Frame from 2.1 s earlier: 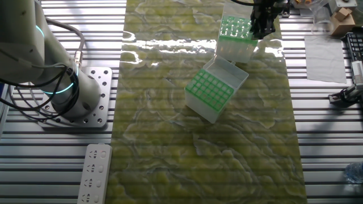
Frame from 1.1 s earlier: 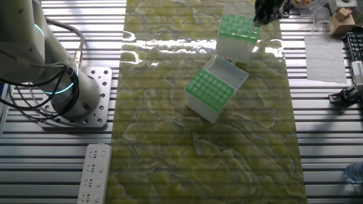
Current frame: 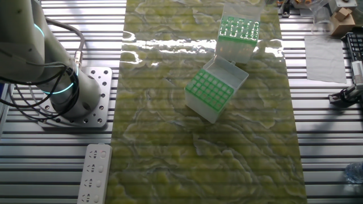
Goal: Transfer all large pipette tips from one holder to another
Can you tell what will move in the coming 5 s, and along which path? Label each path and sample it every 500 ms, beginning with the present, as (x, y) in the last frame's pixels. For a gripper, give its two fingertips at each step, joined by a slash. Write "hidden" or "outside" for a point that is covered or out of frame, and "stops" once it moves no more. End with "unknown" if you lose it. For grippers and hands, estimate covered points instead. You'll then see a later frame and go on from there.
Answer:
translucent large pipette tip: (260, 12) (256, 14) (246, 25) (230, 38) (220, 46) (220, 45) (221, 45) (212, 57) (200, 68) stops
gripper: outside/(268, 1) outside/(268, 1) (253, 10)/(255, 13) (234, 25)/(235, 27) (227, 29)/(229, 32) (227, 30)/(228, 32) (226, 32)/(227, 34) (218, 42)/(219, 44) (207, 52)/(208, 54) stops

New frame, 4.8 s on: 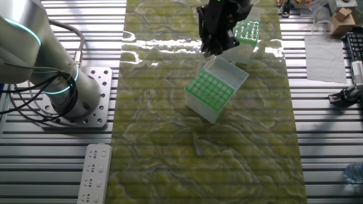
translucent large pipette tip: (199, 69) (198, 69) (198, 70) (197, 74) (194, 87) (193, 93) stops
gripper: (205, 51)/(207, 54) (203, 52)/(205, 55) (204, 53)/(205, 56) (203, 55)/(205, 57) (200, 51)/(207, 60) (215, 42)/(217, 45) (236, 24)/(236, 24) (241, 19)/(241, 19) (242, 18)/(242, 18) (242, 19)/(242, 20) (252, 16)/(252, 19)

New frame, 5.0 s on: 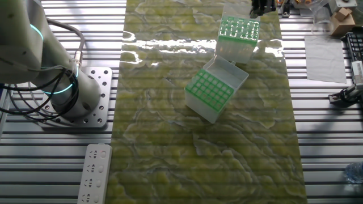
translucent large pipette tip: (248, 40) (248, 40) (248, 40) (248, 40) (248, 40) (248, 40) (248, 40) (248, 40) (248, 39) (249, 36) (253, 20)
gripper: (253, 16)/(253, 19) (255, 18)/(255, 19) (255, 19)/(255, 19) (256, 18)/(256, 18) (256, 19)/(256, 19) (256, 19)/(256, 24) (256, 21)/(256, 26) (251, 24)/(251, 29) (252, 24)/(252, 29) (255, 21)/(255, 23) outside/(267, 2)

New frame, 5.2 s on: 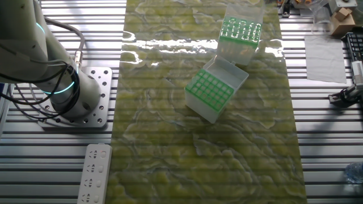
translucent large pipette tip: (255, 12) (254, 10) (252, 11) (247, 16) (244, 19) (243, 21) (235, 32) (221, 47) (212, 54) (202, 60) (200, 63)
gripper: outside outside outside (246, 4)/(247, 6) (247, 4)/(249, 6) (248, 3)/(249, 6) (239, 16)/(241, 19) (221, 34)/(223, 37) (209, 41)/(211, 43) (204, 44)/(206, 47) (202, 46)/(204, 48)

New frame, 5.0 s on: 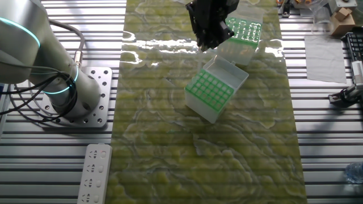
translucent large pipette tip: (200, 63) (200, 65) (200, 66) (199, 69) (199, 77) (199, 84) (199, 87) stops
gripper: (202, 46)/(204, 48) (202, 47)/(204, 50) (202, 49)/(204, 51) (201, 51)/(203, 54) (202, 51)/(204, 53) (201, 51)/(203, 53) (200, 47)/(207, 54) (221, 35)/(222, 36) (241, 17)/(241, 17) (248, 17)/(248, 17) (256, 16)/(256, 16)

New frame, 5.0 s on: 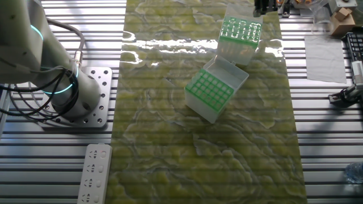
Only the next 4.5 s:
translucent large pipette tip: (245, 37) (245, 37) (245, 37) (245, 37) (245, 37) (245, 37) (245, 36) (245, 36) (245, 33) (246, 28)
gripper: (256, 16)/(256, 16) (253, 18)/(253, 18) (253, 18)/(253, 18) (254, 17)/(254, 17) (253, 18)/(253, 22) (252, 19)/(252, 24) (250, 20)/(250, 25) (248, 21)/(249, 26) (249, 19)/(249, 21) (251, 14)/(252, 17)

